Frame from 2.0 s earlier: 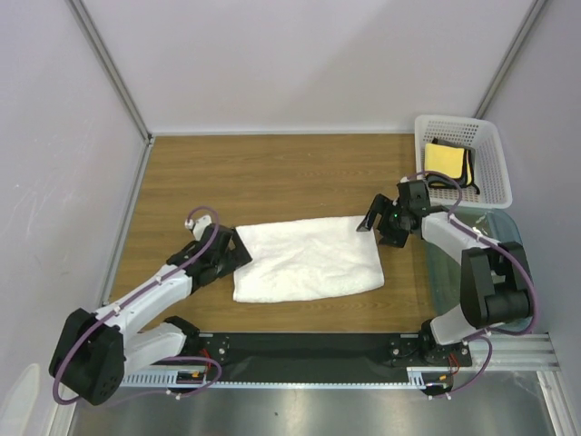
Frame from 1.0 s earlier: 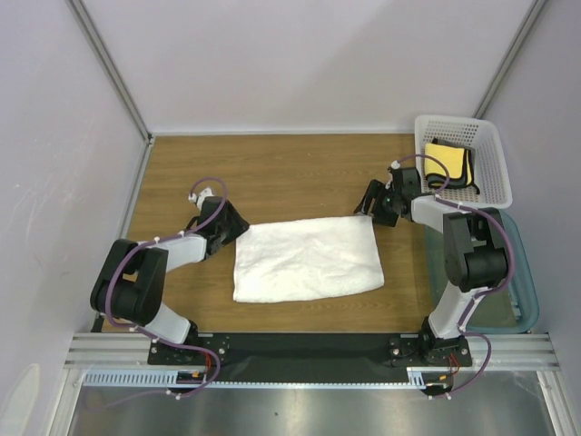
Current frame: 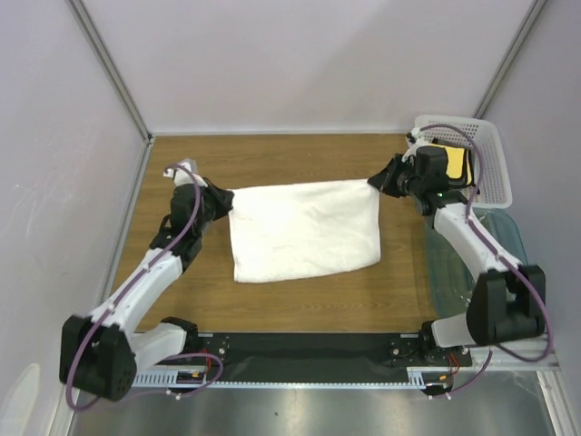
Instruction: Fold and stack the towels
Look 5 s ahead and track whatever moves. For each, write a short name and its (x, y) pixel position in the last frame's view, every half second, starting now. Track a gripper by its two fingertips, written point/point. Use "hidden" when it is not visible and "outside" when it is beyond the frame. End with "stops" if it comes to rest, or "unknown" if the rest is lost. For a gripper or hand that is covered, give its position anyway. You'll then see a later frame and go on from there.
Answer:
white towel: (305, 230) (299, 186) (299, 144) (302, 177) (306, 226) (308, 254) (306, 248) (308, 246) (308, 240) (308, 235) (309, 231)
robot's left gripper: (230, 193)/(230, 193) (216, 149)/(216, 149) (223, 91)/(223, 91) (226, 133)/(226, 133) (240, 229)/(240, 229) (231, 250)/(231, 250) (228, 230)/(228, 230) (234, 230)/(234, 230) (235, 232)/(235, 232) (231, 228)/(231, 228) (230, 228)/(230, 228)
robot's right gripper: (371, 181)/(371, 181) (381, 145)/(381, 145) (378, 99)/(378, 99) (377, 124)/(377, 124) (385, 224)/(385, 224) (375, 233)/(375, 233) (371, 213)/(371, 213) (367, 210)/(367, 210) (365, 208)/(365, 208) (359, 189)/(359, 189) (350, 177)/(350, 177)

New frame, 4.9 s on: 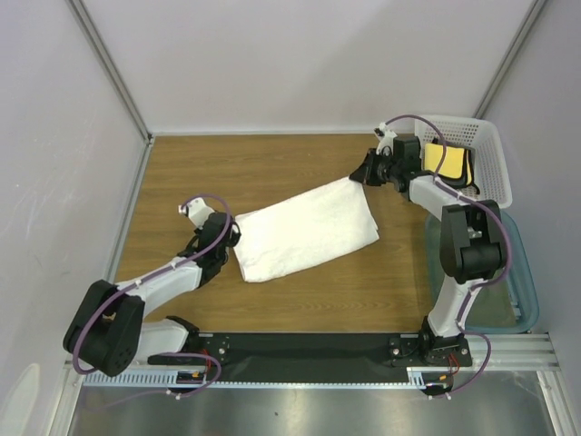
white towel: (308, 231) (308, 234) (307, 234) (306, 237) (305, 240) (304, 242) (304, 242) (304, 242) (305, 242) (313, 225) (320, 209)
robot's left gripper: (228, 226)/(228, 226) (233, 229)/(233, 229) (218, 205)/(244, 193) (263, 233)/(269, 230) (264, 256)/(265, 255) (253, 234)/(259, 232) (220, 235)/(246, 226) (227, 245)/(251, 237) (240, 237)/(249, 234) (250, 233)/(250, 233) (265, 200)/(265, 200)
robot's right gripper: (353, 177)/(353, 177) (351, 189)/(353, 189) (355, 172)/(375, 175) (350, 193)/(355, 194) (361, 232)/(363, 232) (358, 237)/(372, 241) (359, 229)/(386, 237) (359, 236)/(382, 243) (359, 236)/(369, 239) (367, 216)/(367, 216) (382, 185)/(382, 185)

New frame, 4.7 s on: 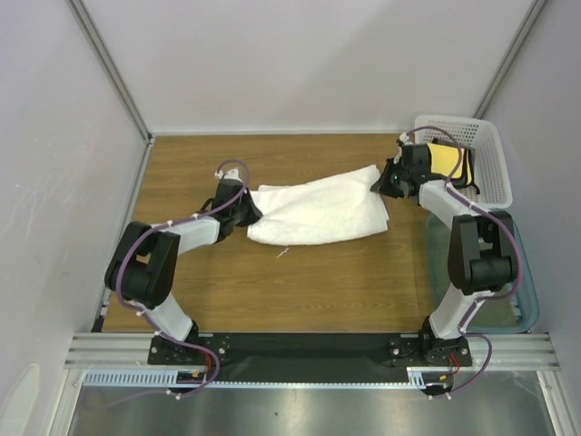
white towel: (320, 210) (320, 208) (284, 235) (271, 236) stops
white perforated basket: (462, 162) (462, 162) (462, 162) (462, 162) (462, 162) (459, 163) (453, 164) (432, 165) (412, 166) (409, 157) (420, 160)
folded yellow and black towel: (449, 165) (449, 165) (449, 165) (449, 165) (449, 165) (446, 166) (440, 167) (424, 168) (408, 168) (406, 163) (419, 167)
robot's left gripper: (259, 215)/(259, 215) (261, 204)/(261, 204) (222, 233)/(222, 233) (195, 234)/(216, 227) (183, 209)/(213, 196) (182, 206)/(212, 193) (184, 206)/(214, 194) (186, 208)/(216, 196) (192, 213)/(221, 202) stops
robot's right gripper: (375, 189)/(375, 189) (378, 189)/(378, 189) (343, 226)/(343, 226) (346, 199)/(367, 203) (410, 117)/(439, 122) (410, 158)/(425, 159) (403, 159)/(406, 159) (385, 149)/(388, 150) (377, 138)/(379, 141) (391, 116)/(391, 120) (413, 126)/(413, 130)

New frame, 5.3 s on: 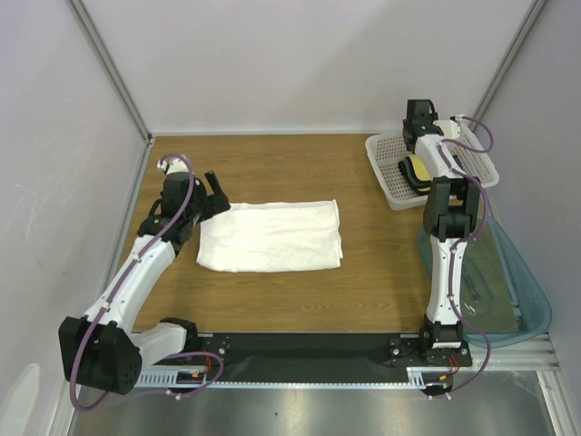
white perforated basket: (431, 165) (431, 165) (431, 165) (429, 167) (417, 170) (400, 173) stops
folded yellow and black towel: (428, 171) (431, 171) (434, 171) (432, 172) (420, 177) (405, 181) stops
robot's left gripper: (196, 209)/(225, 198) (200, 205)/(229, 195) (200, 211)/(229, 201) (200, 214)/(228, 204) (201, 218)/(230, 208) (202, 223)/(230, 212) (195, 226)/(222, 213) (198, 236)/(222, 221) (198, 243)/(221, 227) (204, 243)/(222, 231) (216, 234)/(216, 234)
robot's right gripper: (413, 127)/(415, 140) (402, 117)/(417, 139) (360, 167)/(387, 165) (369, 182)/(376, 182) (357, 171)/(363, 172) (339, 176)/(346, 177) (326, 173)/(354, 177) (324, 209)/(351, 211) (323, 226)/(349, 230) (321, 227)/(338, 231) (329, 231)/(329, 231)

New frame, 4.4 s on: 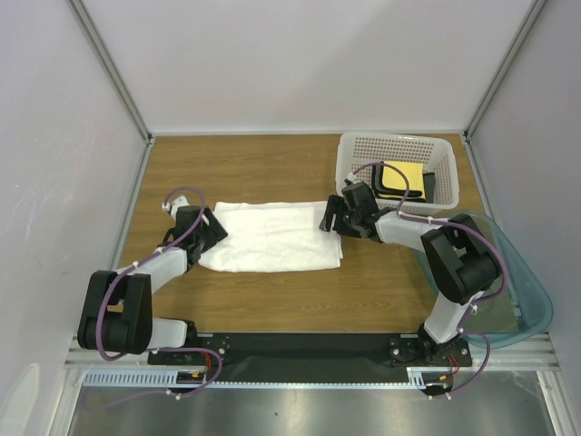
white towel: (270, 236) (272, 232) (284, 202) (315, 120) (376, 136) (398, 152) (399, 165) (397, 172) stops
robot's left gripper: (203, 243)/(222, 230) (215, 235)/(215, 235) (214, 212)/(214, 212) (240, 111)/(240, 111) (319, 120)/(319, 120) (336, 133)/(336, 133) (339, 154)/(339, 154) (326, 160)/(345, 154) (314, 118)/(343, 114) (278, 163)/(305, 162) (255, 195)/(280, 192)
robot's right gripper: (321, 227)/(340, 231) (328, 231)/(328, 231) (327, 190)/(327, 190) (388, 104)/(388, 104) (445, 131)/(445, 131) (461, 142)/(461, 142) (459, 153)/(459, 153) (449, 156)/(463, 162) (429, 123)/(457, 130) (399, 157)/(424, 170) (389, 181)/(403, 205)

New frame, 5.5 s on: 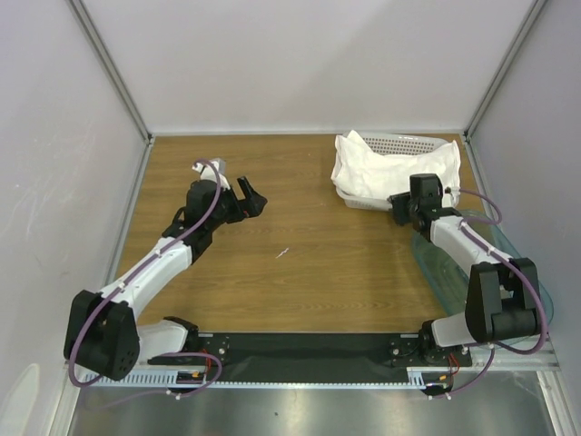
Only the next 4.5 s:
white towel: (396, 174) (408, 164) (429, 157) (434, 154) stops
white perforated basket: (397, 173) (410, 164) (431, 157) (436, 154) stops
translucent teal bin: (481, 279) (481, 279) (481, 279) (481, 279) (481, 279) (481, 278) (479, 272) (478, 267) (476, 262) (475, 258)
robot's left gripper: (240, 205)/(265, 199) (234, 204)/(259, 197) (233, 207)/(258, 200) (233, 204)/(258, 197) (232, 211)/(257, 204) (229, 212)/(255, 205) (228, 214)/(253, 206) (226, 216)/(252, 208) (226, 215)/(252, 207) (218, 191)/(246, 183)
robot's right gripper: (391, 200)/(392, 208) (408, 190)/(408, 190) (434, 182)/(434, 182) (435, 156)/(437, 183) (426, 203)/(435, 229) (435, 210)/(441, 235) (452, 206)/(452, 216) (459, 197)/(458, 206) (469, 179)/(468, 191) (465, 102)/(480, 125)

